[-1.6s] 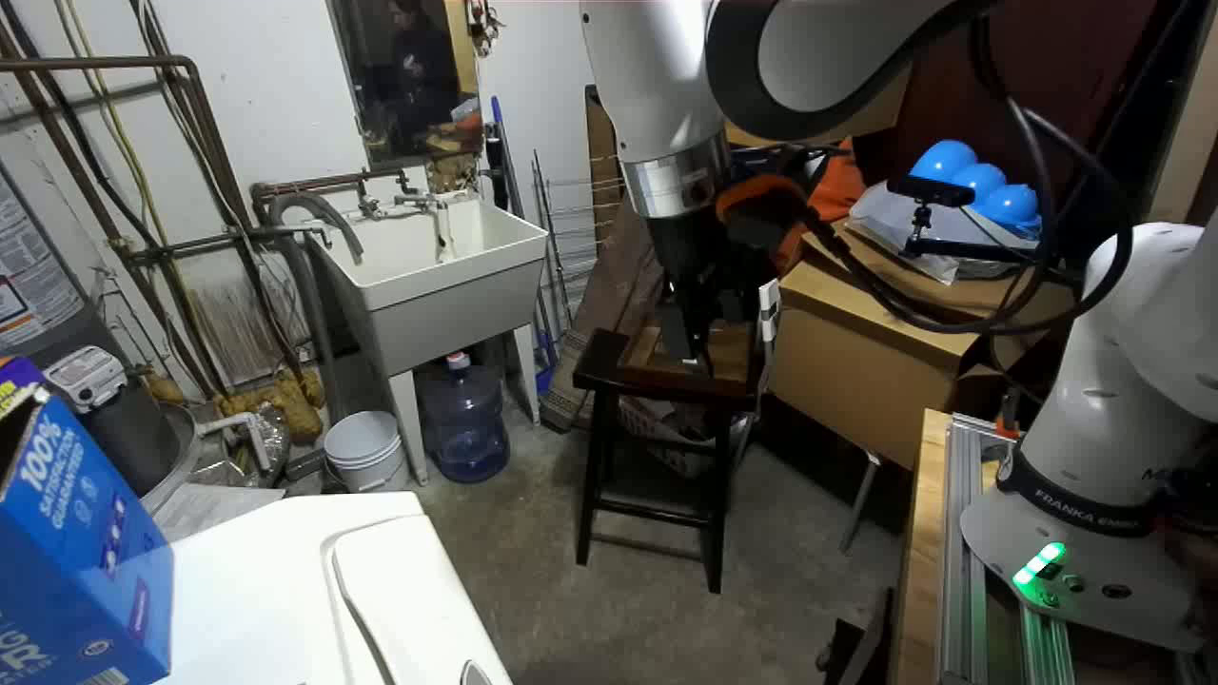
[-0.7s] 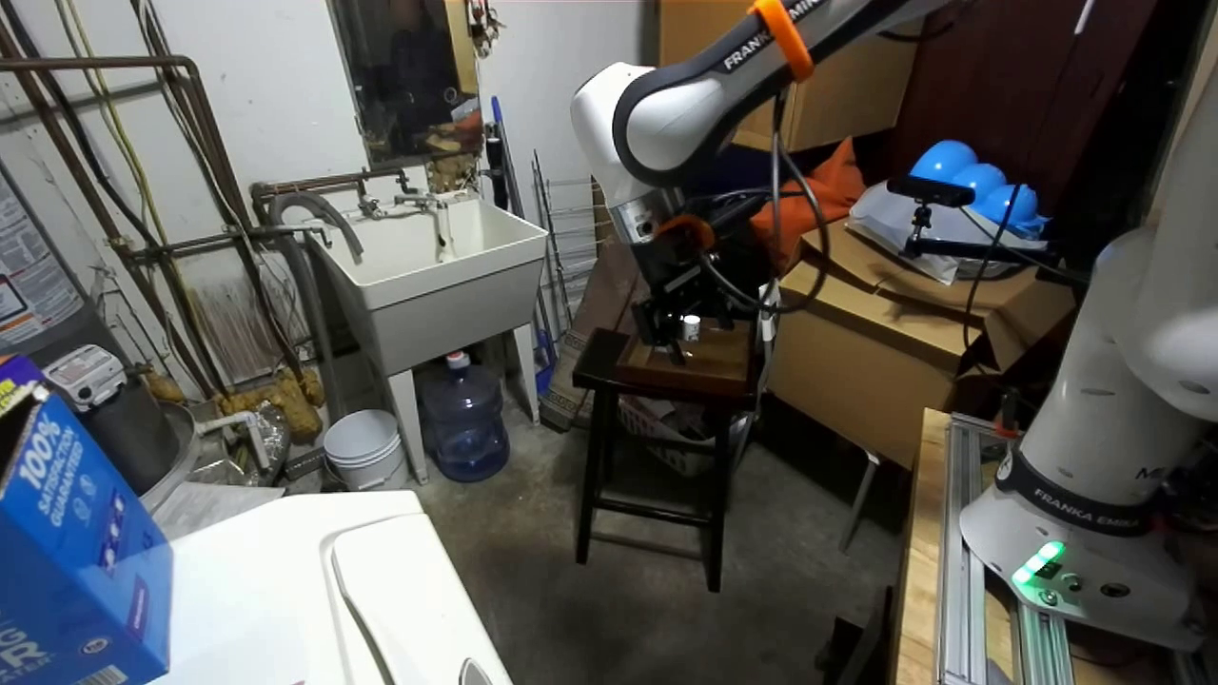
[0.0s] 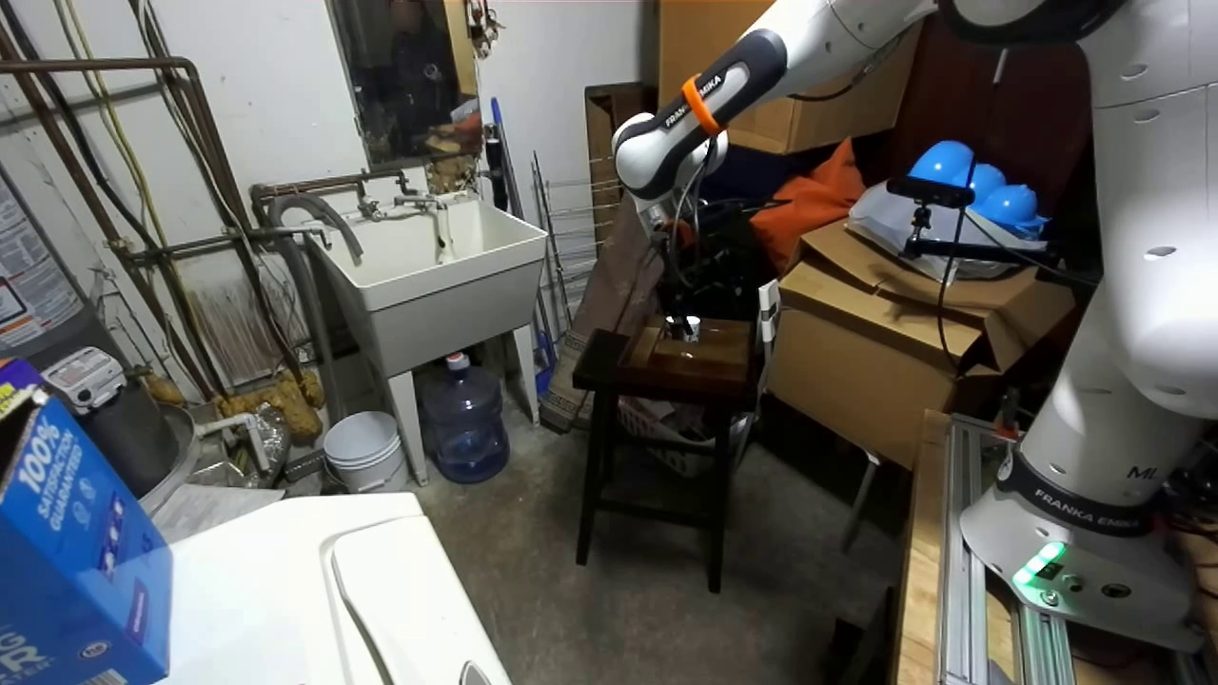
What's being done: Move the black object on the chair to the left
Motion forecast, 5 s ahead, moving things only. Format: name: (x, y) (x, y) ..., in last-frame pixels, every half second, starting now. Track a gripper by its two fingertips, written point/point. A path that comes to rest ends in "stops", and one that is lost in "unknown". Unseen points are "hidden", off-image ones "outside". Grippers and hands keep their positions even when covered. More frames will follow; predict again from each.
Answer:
gripper: (738, 309)/(693, 332) (727, 312)/(682, 333) (674, 299)/(630, 306) (706, 289)/(671, 300) (713, 289)/(680, 301) (710, 288)/(678, 299) (696, 272)/(675, 283) (697, 269)/(681, 279) (690, 270)/(675, 283) (694, 289)/(683, 303) (688, 290)/(678, 305)

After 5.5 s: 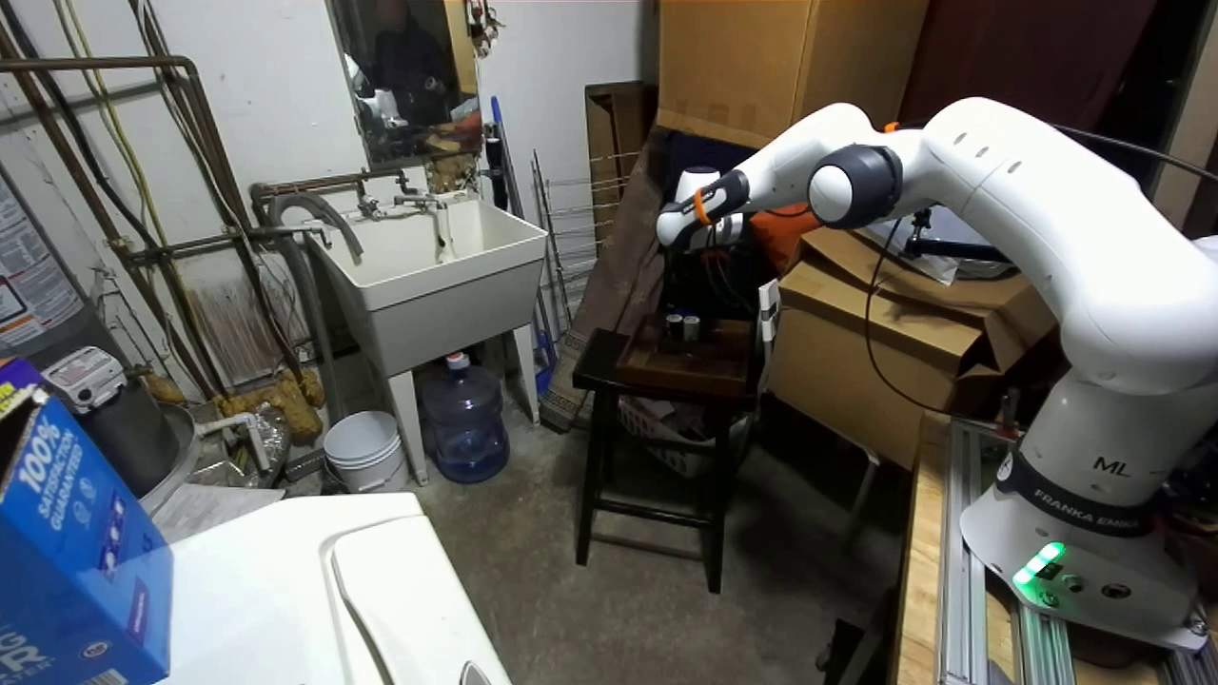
small black can with a silver top: (674, 327) (674, 327) (674, 327) (675, 327) (677, 317) (669, 302) (648, 303) (643, 317) (638, 331) (633, 345) (632, 350)
gripper: (683, 295)/(673, 312) (683, 307)/(671, 323) (682, 312)/(668, 328) (679, 321)/(667, 333) (678, 314)/(670, 321) (663, 288)/(655, 295) (635, 302)/(628, 309) (631, 326)/(625, 333) (636, 332)/(631, 339) (630, 340)/(625, 349) (630, 341)/(625, 349)

